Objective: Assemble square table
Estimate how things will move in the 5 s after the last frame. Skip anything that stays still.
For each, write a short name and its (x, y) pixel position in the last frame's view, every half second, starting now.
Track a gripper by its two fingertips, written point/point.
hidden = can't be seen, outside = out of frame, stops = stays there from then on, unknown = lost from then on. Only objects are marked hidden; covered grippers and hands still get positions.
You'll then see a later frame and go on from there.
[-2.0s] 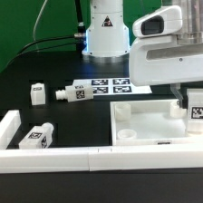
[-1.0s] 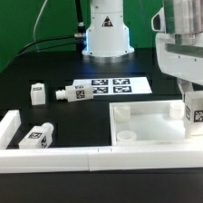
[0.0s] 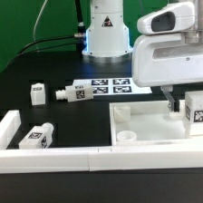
gripper: (179, 110)/outside (189, 109)/outside (190, 106)/outside (188, 105)/outside (176, 106)/outside (177, 110)/outside (187, 109)/outside (193, 104)/outside (195, 106)/outside (173, 107)/outside (182, 109)/outside

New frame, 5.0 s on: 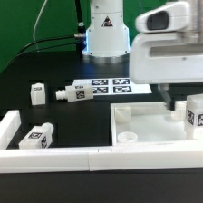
gripper: (182, 109)/outside (190, 109)/outside (192, 106)/outside (197, 105)/outside (200, 106)/(200, 113) (201, 105)/(200, 114) (192, 83)/(197, 95) (191, 84)/(198, 97) (165, 75)/(183, 83) (131, 71)/(145, 79) (122, 71)/(133, 78)

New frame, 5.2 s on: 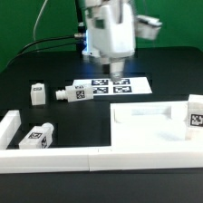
white table leg: (76, 93) (76, 93) (76, 93) (76, 93) (76, 93) (76, 93) (77, 93) (84, 93) (96, 94) (100, 94) (100, 94)
gripper: (112, 73)/(120, 79) (92, 77)/(96, 85) (79, 77)/(81, 87) (75, 81)/(76, 91) (74, 82)/(75, 93) (69, 83)/(69, 94) (76, 89)/(77, 98) (78, 92)/(77, 97) (101, 92)/(94, 98) (103, 93)/(94, 98) (103, 93)/(94, 98)

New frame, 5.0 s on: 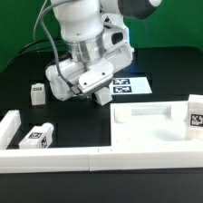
gripper: (103, 93)/(94, 98) (106, 90)/(89, 101) (114, 76)/(104, 93) (110, 75)/(111, 91) (110, 71)/(128, 82) (99, 77)/(127, 78) (101, 80)/(131, 76) (93, 87)/(120, 78) (87, 84)/(115, 82) (98, 89)/(124, 82) (89, 87)/(115, 83)

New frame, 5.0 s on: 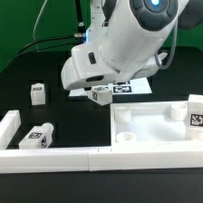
white table leg: (99, 95) (99, 95) (99, 95) (100, 92) (102, 87) (102, 80) (103, 72) (108, 69) (116, 71) (119, 73) (121, 77)
gripper: (89, 87)/(115, 83) (87, 84)/(113, 81) (85, 84)/(112, 81) (88, 91)/(114, 90) (91, 91)/(112, 91) (97, 75)/(109, 75) (90, 67)/(105, 67) (106, 59)/(122, 58) (102, 64)/(119, 64) (110, 64)/(127, 65) (107, 70)/(125, 71)

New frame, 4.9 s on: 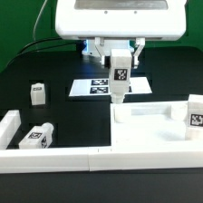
white table leg: (120, 75) (123, 81) (125, 91) (127, 100) (129, 110) (127, 115) (124, 117) (123, 117) (123, 117) stops
gripper: (110, 67)/(128, 68) (113, 72)/(131, 73) (107, 83)/(126, 84) (120, 96)/(138, 96) (119, 101)/(137, 101) (117, 107)/(134, 108) (108, 107)/(143, 108) (108, 109)/(148, 110) (107, 106)/(147, 106) (113, 108)/(139, 109) (119, 107)/(134, 111)

